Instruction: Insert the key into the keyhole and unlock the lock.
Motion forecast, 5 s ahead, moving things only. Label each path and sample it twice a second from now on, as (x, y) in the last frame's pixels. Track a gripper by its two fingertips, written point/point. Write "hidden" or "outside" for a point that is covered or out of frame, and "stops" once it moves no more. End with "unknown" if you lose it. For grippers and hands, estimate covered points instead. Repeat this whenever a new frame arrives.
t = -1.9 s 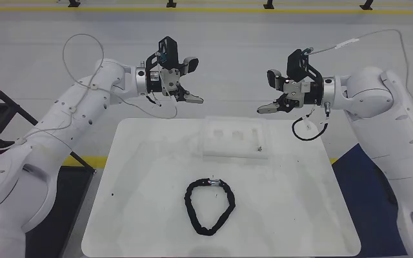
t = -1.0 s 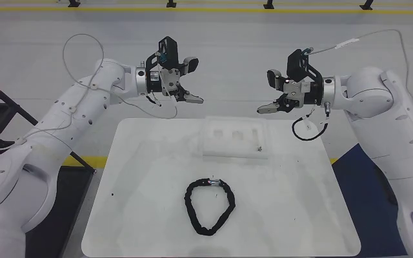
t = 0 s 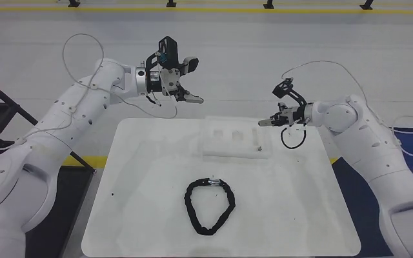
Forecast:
small metal key: (259, 149) (259, 149) (259, 149) (259, 149) (259, 149) (259, 149) (259, 149) (259, 149) (259, 148) (254, 140) (251, 139)
right gripper: (279, 104)/(259, 123) (272, 121)/(251, 132) (268, 131)/(246, 138) (266, 135)/(245, 140) (265, 142)/(243, 147) (264, 145)/(243, 149) (262, 149)/(250, 146) (260, 150)/(253, 146) (259, 150)/(255, 146) (254, 141)/(252, 138) (252, 139)/(251, 138)

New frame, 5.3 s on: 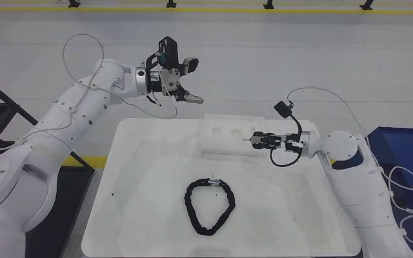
small metal key: (249, 139) (259, 132) (259, 132) (259, 132) (259, 132) (259, 132) (259, 132) (259, 132) (259, 132) (259, 132) (259, 135)
black chain lock: (210, 206) (210, 206) (210, 206) (210, 206) (210, 206) (210, 206) (210, 206) (210, 206) (210, 206) (210, 205) (216, 197)
left gripper: (197, 61)/(203, 101) (197, 61)/(203, 101) (197, 76)/(203, 115) (203, 108)/(202, 145) (208, 141)/(202, 175) (210, 154)/(202, 187) (211, 160)/(205, 193) (212, 165)/(208, 197) (215, 171)/(211, 192) (217, 174)/(216, 183) (223, 167)/(223, 174)
right gripper: (251, 140)/(251, 139) (261, 133)/(261, 132) (261, 133)/(261, 132) (261, 133)/(261, 132) (261, 133)/(261, 132) (261, 133)/(261, 132) (261, 133)/(261, 132) (261, 133)/(261, 132) (261, 133)/(261, 132) (261, 133)/(261, 132) (261, 136)/(260, 135)

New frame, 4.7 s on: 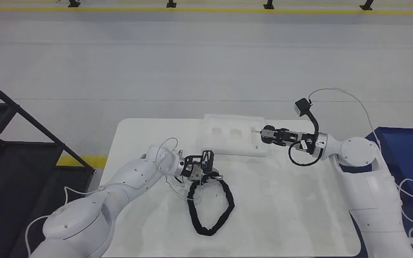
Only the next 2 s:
small metal key: (259, 132) (258, 138) (260, 144) (263, 152) (265, 159)
black chain lock: (210, 204) (220, 192) (227, 185) (232, 181) (238, 178)
left gripper: (219, 174)/(218, 180) (227, 163)/(225, 170) (233, 158)/(232, 165) (240, 157)/(238, 164) (246, 156)/(244, 162)
right gripper: (261, 133)/(261, 132) (261, 138)/(260, 137) (262, 145)/(262, 144) (265, 152)/(264, 151) (268, 159)/(267, 158)

